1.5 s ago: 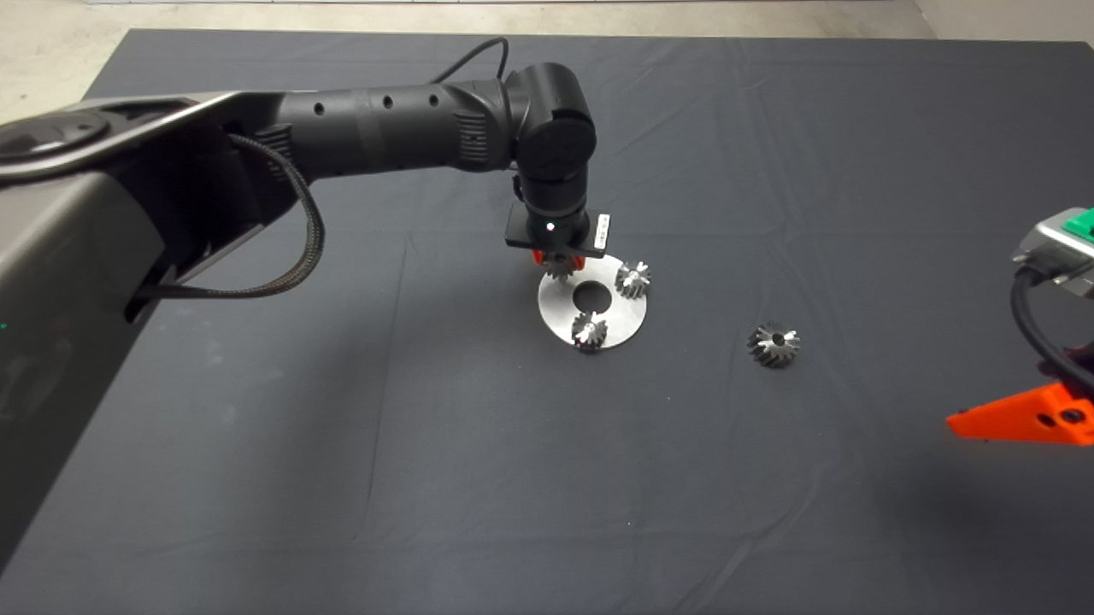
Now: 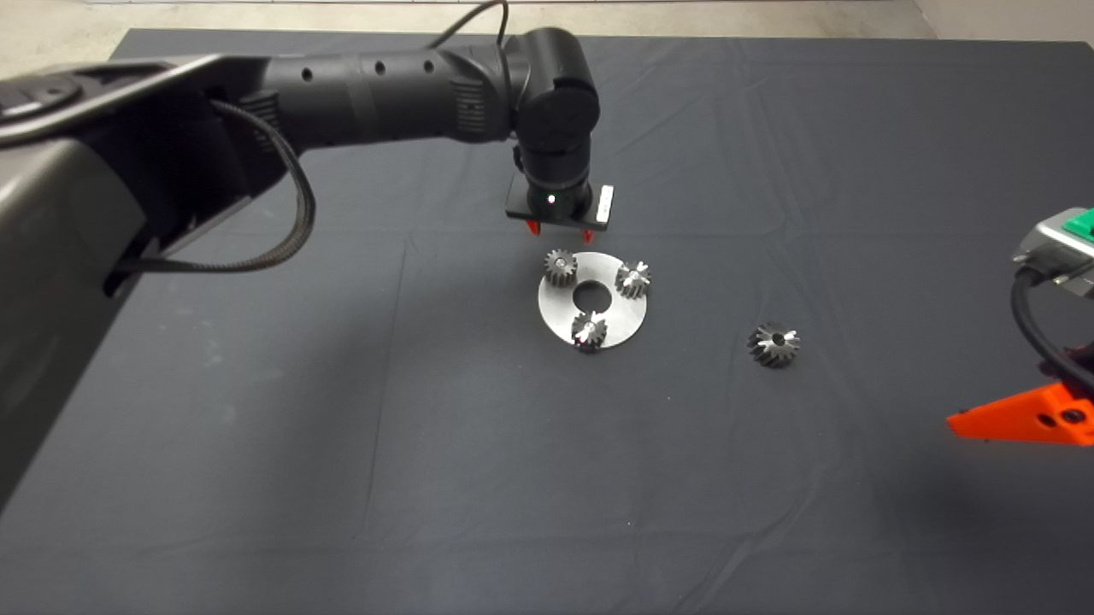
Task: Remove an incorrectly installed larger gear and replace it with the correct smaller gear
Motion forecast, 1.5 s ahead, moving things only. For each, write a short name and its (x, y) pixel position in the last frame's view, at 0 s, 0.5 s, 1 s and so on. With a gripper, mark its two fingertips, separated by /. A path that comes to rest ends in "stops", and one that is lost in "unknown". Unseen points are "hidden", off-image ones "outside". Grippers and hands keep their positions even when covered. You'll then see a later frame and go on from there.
robot's left gripper: (548, 235)/(583, 239) (493, 215)/(543, 229) (248, 381)/(325, 399) (188, 446)/(285, 469)

